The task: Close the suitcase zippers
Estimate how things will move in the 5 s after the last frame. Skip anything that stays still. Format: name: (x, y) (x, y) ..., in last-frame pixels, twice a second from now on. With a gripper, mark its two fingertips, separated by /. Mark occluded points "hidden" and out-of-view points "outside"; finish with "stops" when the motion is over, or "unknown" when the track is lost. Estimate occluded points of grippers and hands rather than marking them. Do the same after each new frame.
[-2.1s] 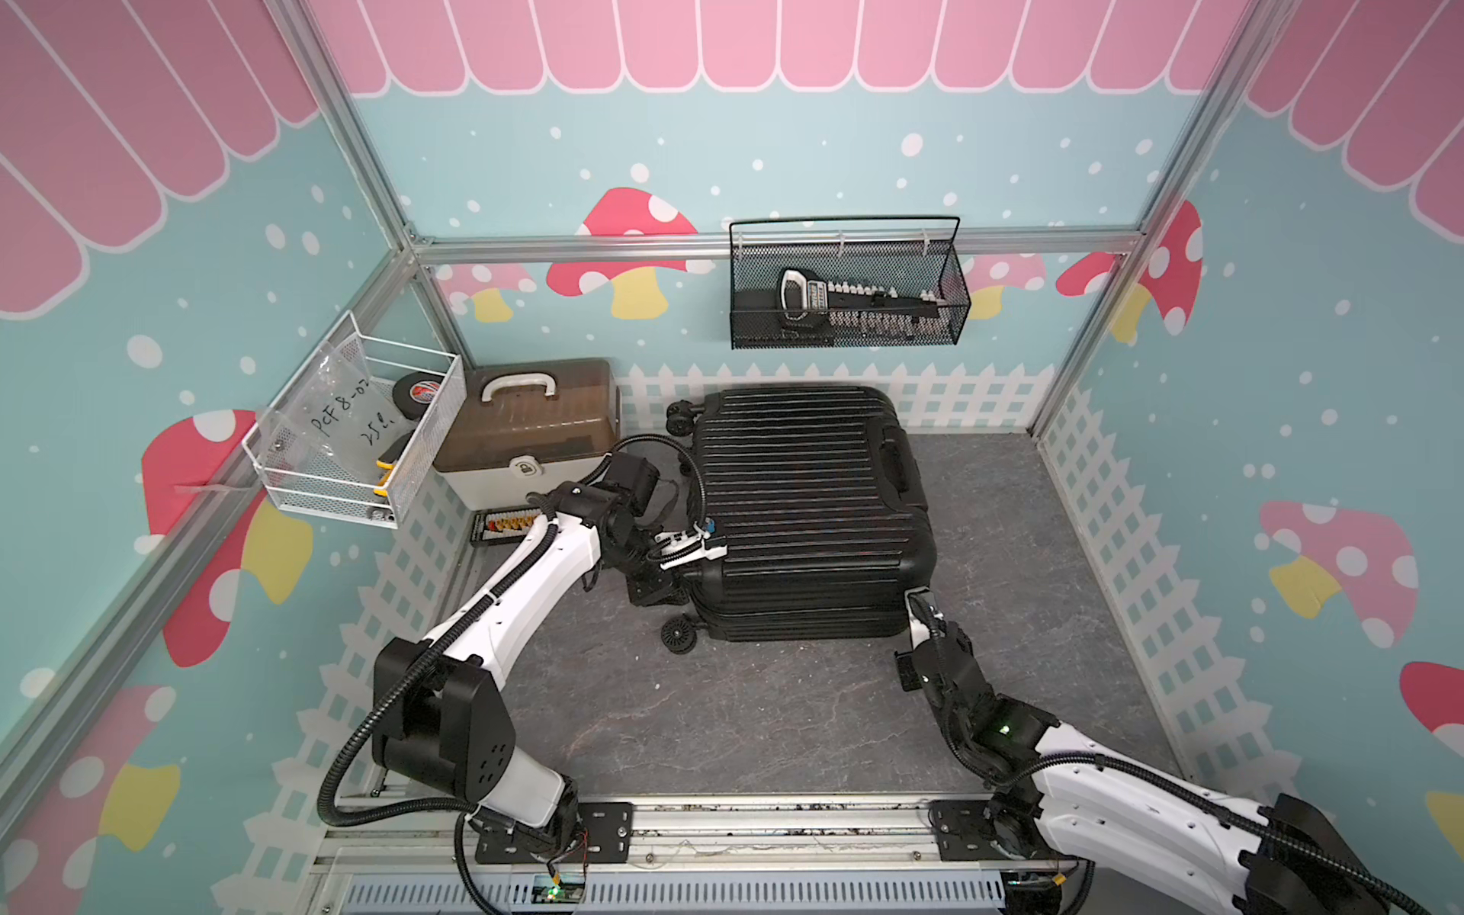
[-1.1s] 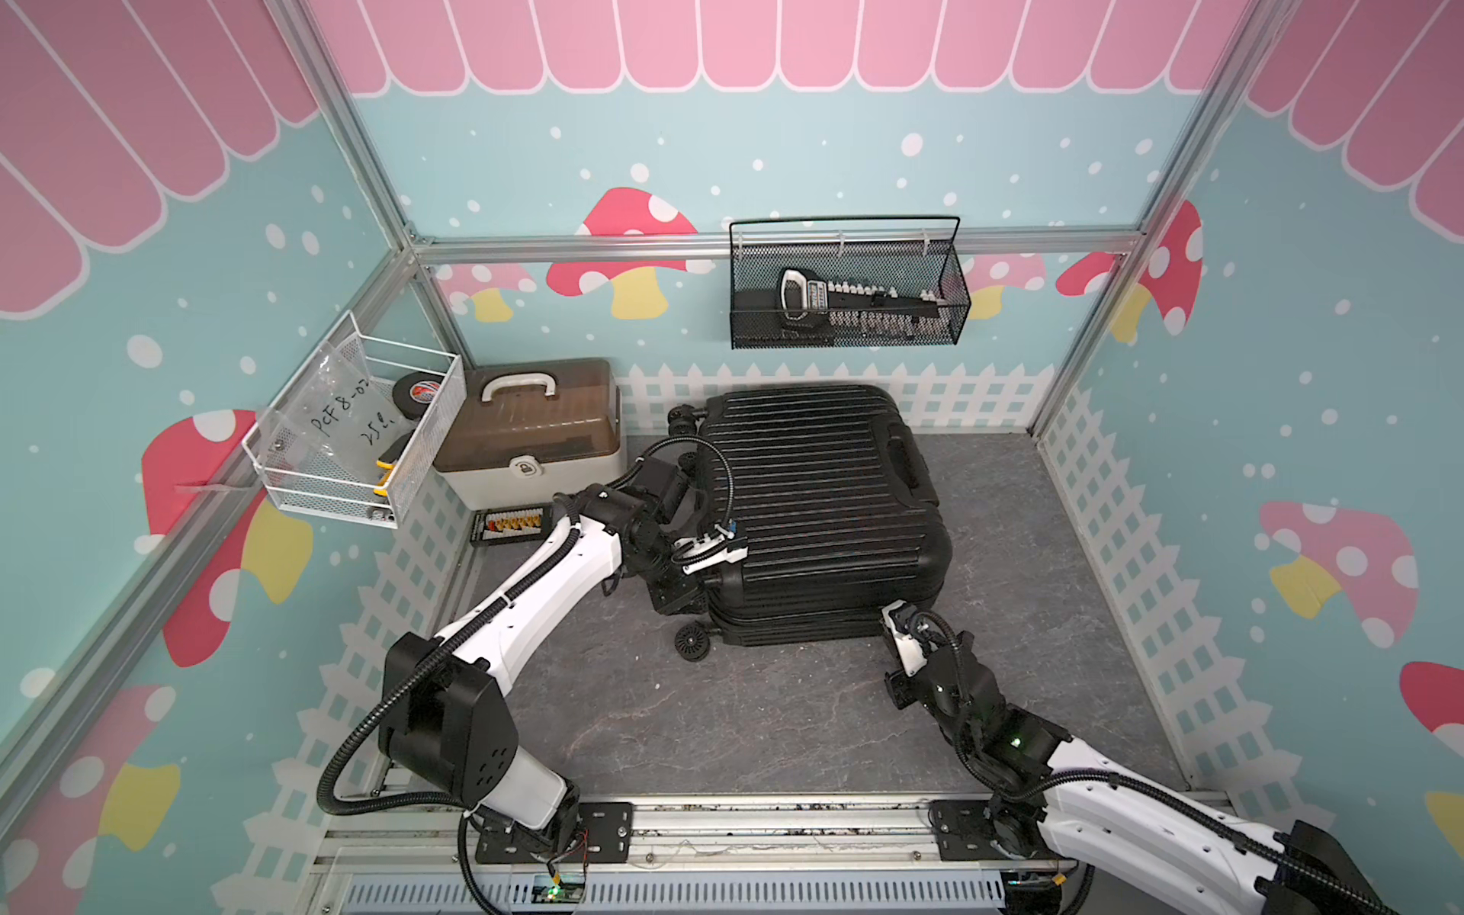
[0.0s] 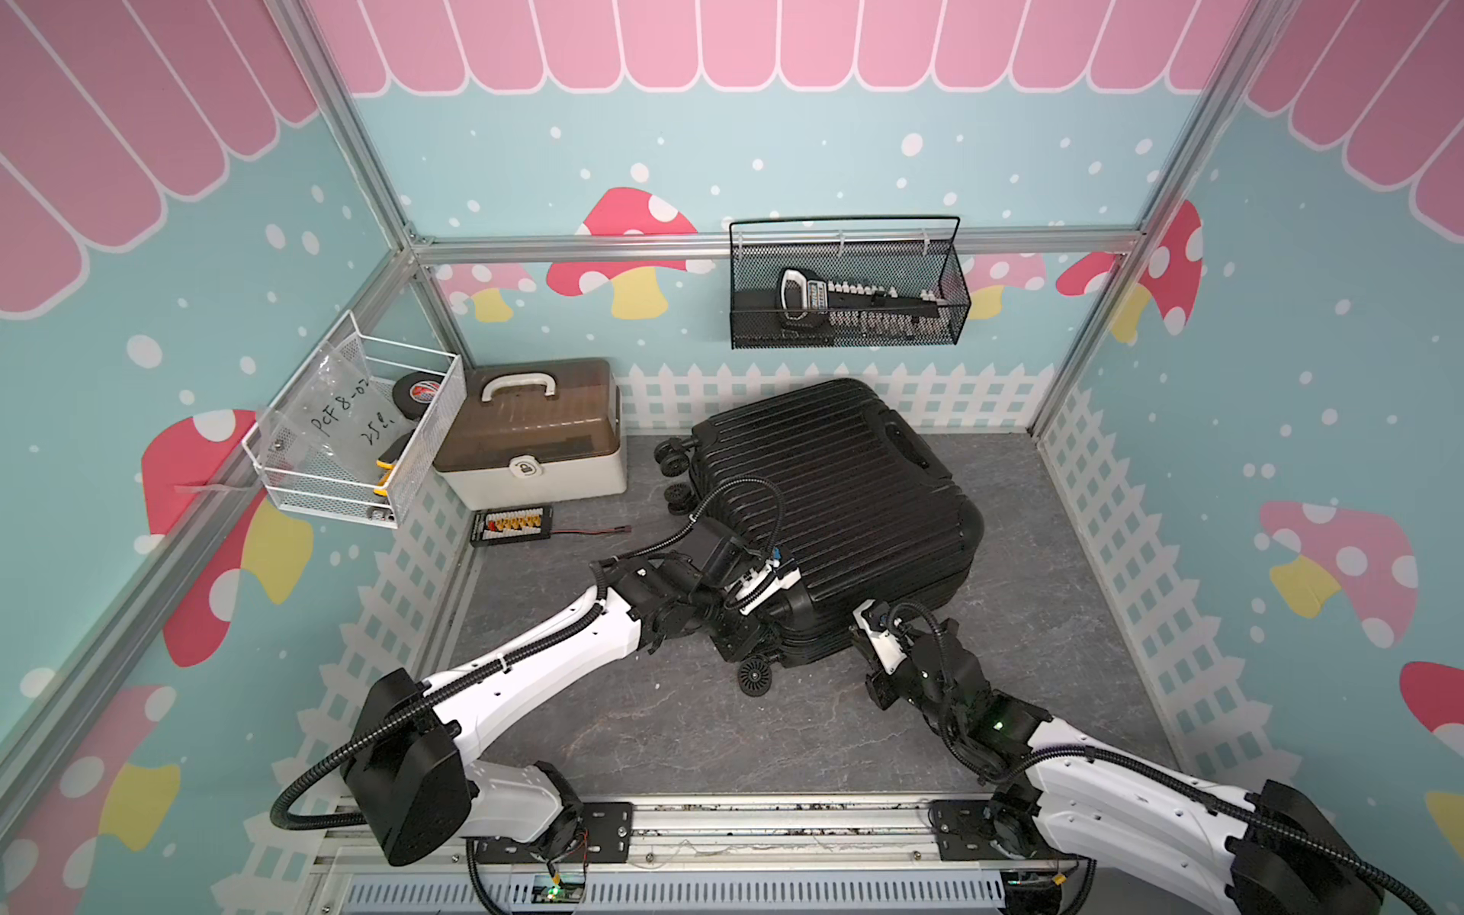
black hard-shell suitcase: (830, 517) (833, 517) (835, 517) (839, 517) (839, 517) (839, 517) (839, 517) (839, 517) (828, 520) (782, 532) (745, 538)
robot's left gripper: (764, 623)/(778, 643) (782, 631)/(795, 650) (768, 591)/(789, 624) (680, 472)/(710, 494) (674, 474)/(697, 498) (672, 469)/(694, 492) (665, 456)/(692, 489) (670, 460)/(692, 490) (665, 477)/(679, 491) (621, 550)/(641, 560) (580, 598)/(609, 609)
robot's right gripper: (854, 640)/(855, 639) (846, 648)/(847, 647) (871, 642)/(872, 642) (887, 635)/(888, 634) (888, 635)/(890, 634) (887, 635)/(889, 634) (886, 634)/(888, 634) (886, 634)/(888, 634) (888, 634)/(890, 633) (895, 627)/(897, 626) (874, 613)/(875, 612)

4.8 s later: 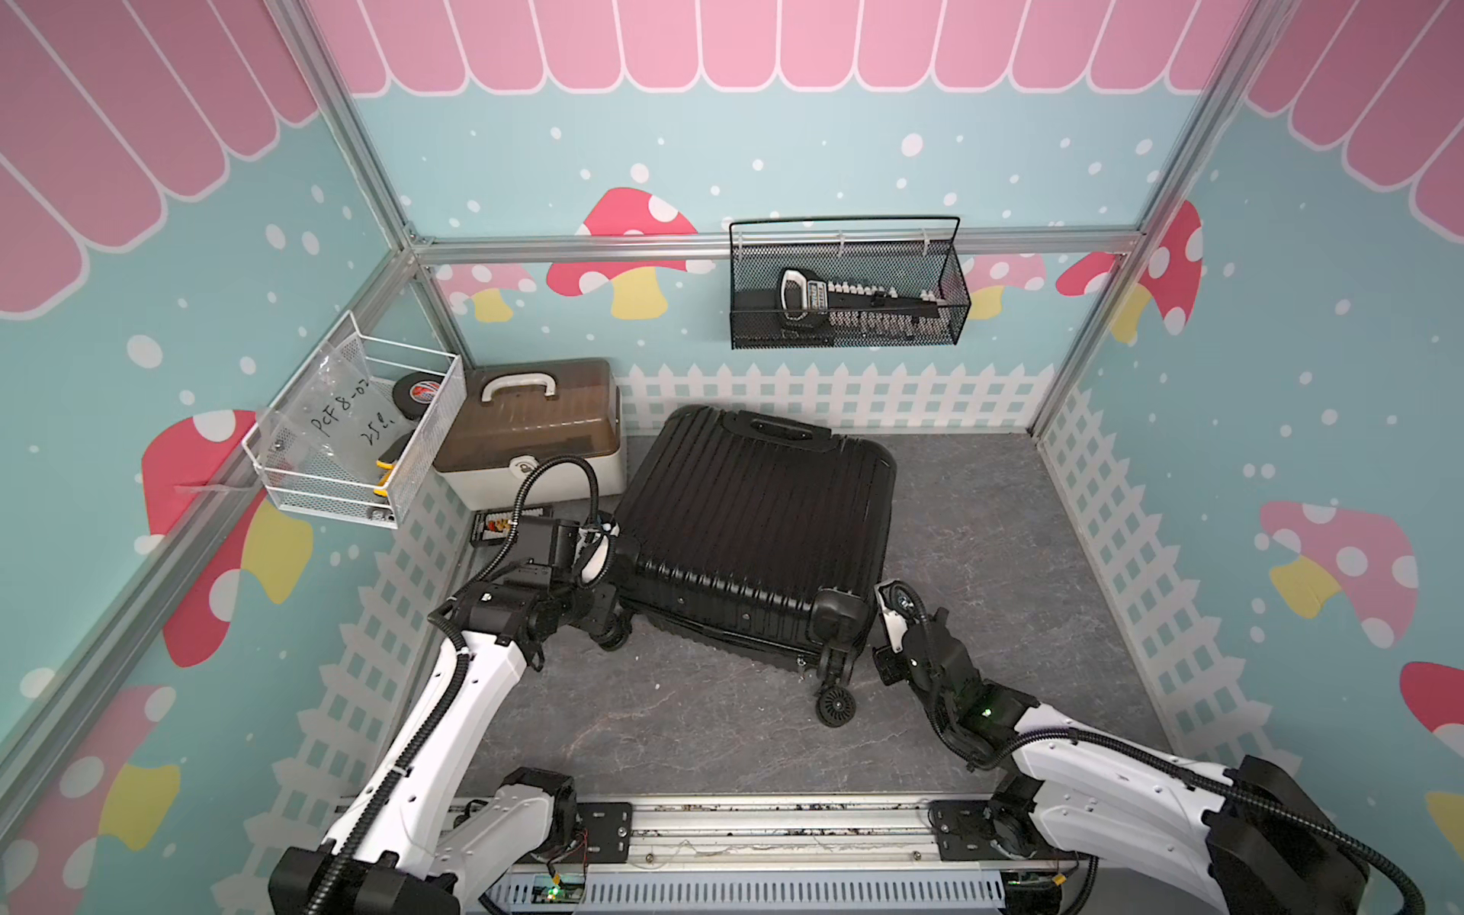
robot's left gripper: (593, 588)/(616, 596) (604, 565)/(642, 602) (746, 589)/(750, 647) (778, 584)/(774, 640) (793, 566)/(795, 621) (802, 550)/(812, 602) (814, 540)/(828, 588) (798, 522)/(825, 567) (610, 513)/(670, 525) (571, 596)/(629, 595) (611, 605)/(643, 606)
robot's right gripper: (882, 617)/(883, 616) (862, 615)/(864, 614) (860, 618)/(862, 617) (860, 623)/(862, 622) (864, 634)/(865, 633) stops

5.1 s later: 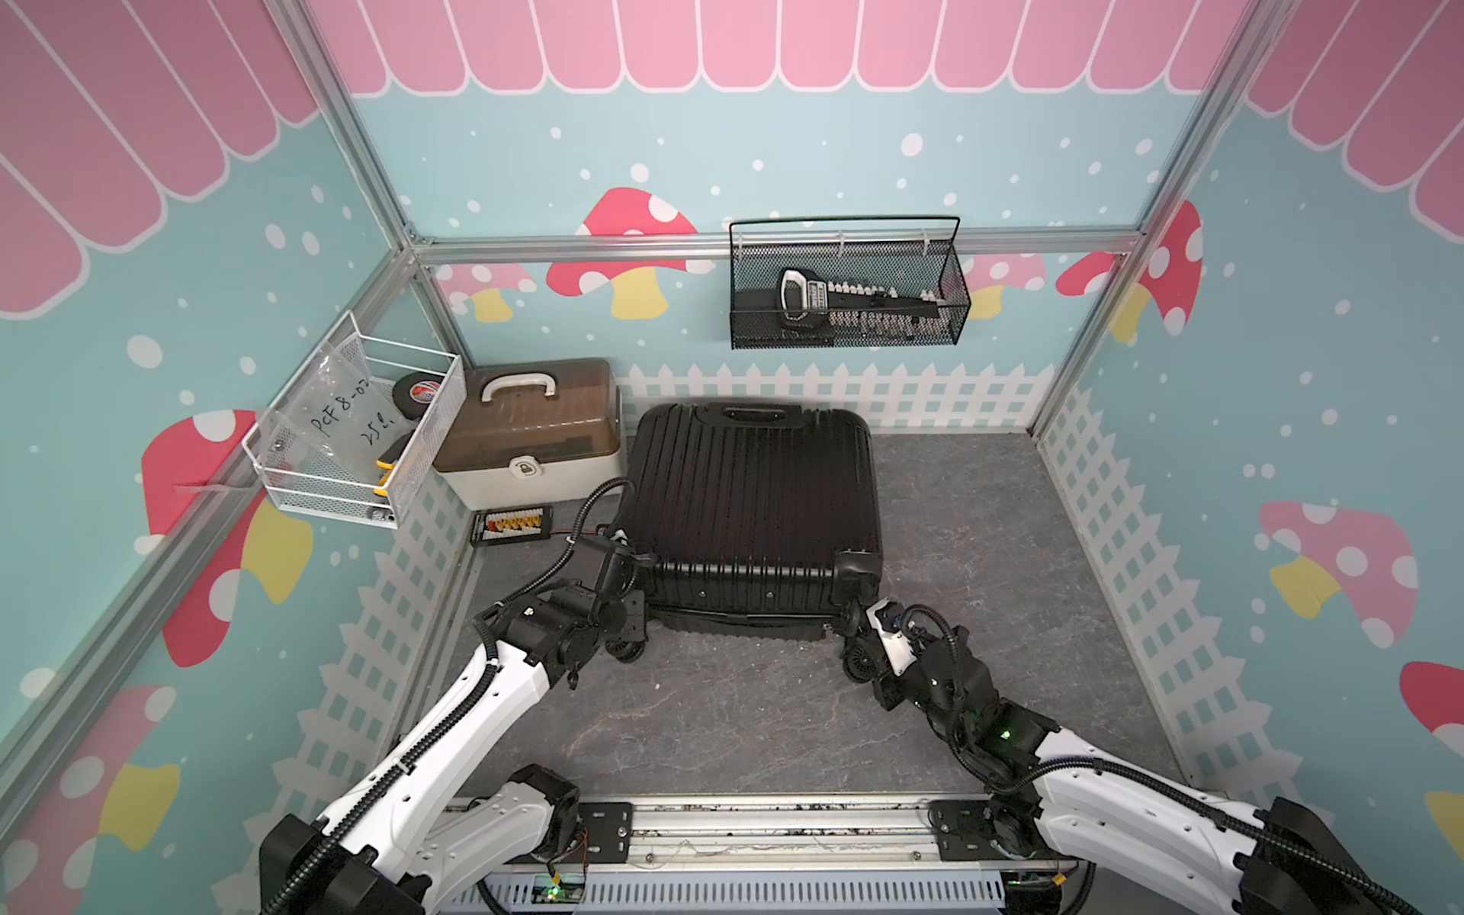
black hard-shell suitcase: (750, 522) (763, 522) (775, 519) (790, 517) stops
robot's left gripper: (616, 606)/(641, 606) (637, 606)/(661, 604) (651, 607)/(674, 605) (674, 603)/(696, 602) (678, 604)/(703, 604) (672, 614)/(715, 620) (634, 580)/(683, 584) (573, 561)/(627, 555) (522, 570)/(575, 551) (509, 577)/(559, 556) (547, 558)/(596, 552)
robot's right gripper: (863, 639)/(864, 638) (860, 642)/(861, 641) (861, 639)/(863, 638) (878, 632)/(879, 631) (885, 631)/(886, 631) (884, 631)/(899, 625) (899, 626)/(930, 619) (936, 622)/(977, 625) (969, 598)/(1015, 611) (999, 572)/(1049, 587) (997, 572)/(1048, 586)

